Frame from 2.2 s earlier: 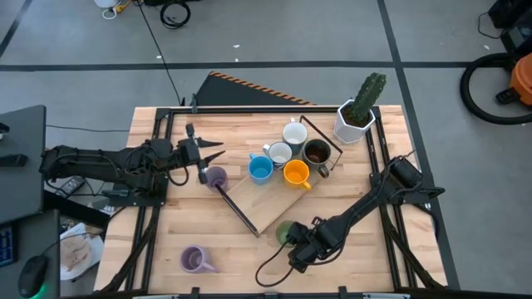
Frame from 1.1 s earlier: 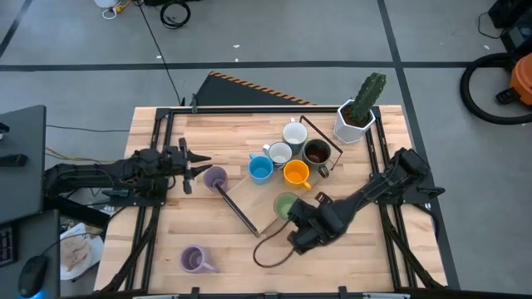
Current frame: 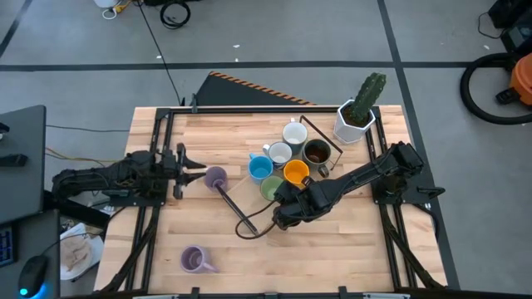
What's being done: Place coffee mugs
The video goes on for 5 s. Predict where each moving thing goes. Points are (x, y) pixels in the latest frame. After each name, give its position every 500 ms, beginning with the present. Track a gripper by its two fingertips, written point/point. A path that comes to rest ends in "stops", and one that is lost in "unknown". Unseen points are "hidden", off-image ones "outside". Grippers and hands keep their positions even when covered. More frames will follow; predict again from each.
robot's left gripper: (207, 166)/(207, 173) (207, 170)/(207, 176) (207, 169)/(207, 175) (207, 169)/(207, 175) (207, 170)/(207, 177) (205, 158)/(207, 163) (205, 163)/(207, 168) (204, 158)/(207, 163) (208, 157)/(210, 162) (213, 159)/(216, 168) (214, 166)/(216, 172)
robot's right gripper: (285, 202)/(287, 200) (288, 206)/(290, 204) (287, 204)/(289, 203) (285, 206)/(291, 202) (282, 213)/(291, 203) (293, 210)/(297, 194) (304, 188)/(308, 172) (305, 183)/(309, 170) (307, 188)/(308, 176) (305, 186)/(306, 173) (304, 185)/(305, 172)

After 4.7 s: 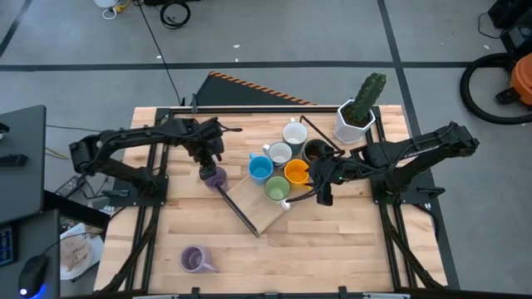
purple mug with white handle: (215, 179) (215, 175) (221, 171) (232, 176) (239, 186) stops
robot's left gripper: (214, 163)/(216, 171) (214, 164)/(214, 167) (222, 151)/(222, 152) (227, 166)/(227, 167) (237, 178)/(237, 179) (238, 177)/(239, 178) (238, 176)/(240, 180) (234, 169)/(236, 178) (219, 175)/(221, 184) (193, 220)/(194, 228) (184, 239)/(185, 247)
robot's right gripper: (304, 185)/(305, 172) (304, 185)/(305, 172) (304, 185)/(305, 172) (305, 188)/(305, 175) (305, 189)/(305, 176) (306, 190)/(306, 177) (306, 190)/(306, 177) (307, 192)/(307, 180) (310, 200)/(312, 188) (304, 229)/(305, 217) (292, 248)/(292, 235)

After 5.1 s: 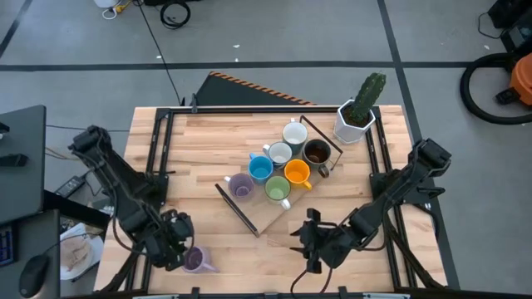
lavender mug: (196, 260) (197, 261) (219, 267) (242, 256) (248, 255) (252, 254) (254, 254) (254, 257) (256, 257) (258, 257) (276, 240)
robot's left gripper: (185, 241)/(186, 249) (193, 248)/(194, 255) (216, 254)/(217, 256) (238, 242)/(239, 245) (245, 240)/(246, 242) (251, 238)/(254, 245) (250, 240)/(254, 249) (246, 245)/(250, 254) (244, 248)/(246, 257) (242, 248)/(243, 259) (233, 248)/(234, 259)
robot's right gripper: (291, 249)/(291, 236) (291, 254)/(291, 241) (297, 256)/(296, 243) (295, 258)/(295, 245) (282, 265)/(282, 252) (280, 268)/(279, 255) (272, 274)/(272, 261) (265, 271)/(266, 258) (264, 266)/(265, 256) (267, 262)/(267, 258) (291, 248)/(291, 244)

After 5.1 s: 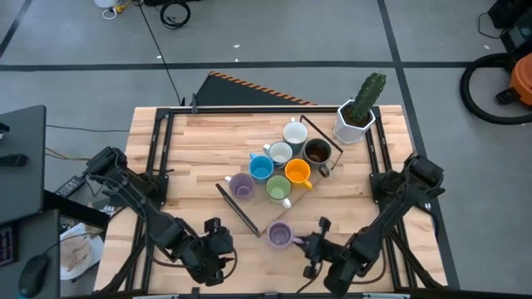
lavender mug: (281, 235) (271, 218) (265, 212) (260, 210) stops
robot's left gripper: (233, 248)/(234, 259) (236, 246)/(237, 256) (237, 245)/(238, 255) (236, 244)/(237, 255) (232, 245)/(231, 256) (222, 225)/(221, 233) (217, 197)/(217, 199) (216, 185)/(216, 185) (215, 180)/(215, 181) stops
robot's right gripper: (293, 242)/(294, 239) (282, 226)/(283, 223) (275, 217)/(276, 214) (269, 217)/(272, 214) (271, 223)/(275, 211) (296, 215)/(298, 199) (322, 195)/(319, 180) (335, 182)/(330, 167) (335, 173)/(331, 161) stops

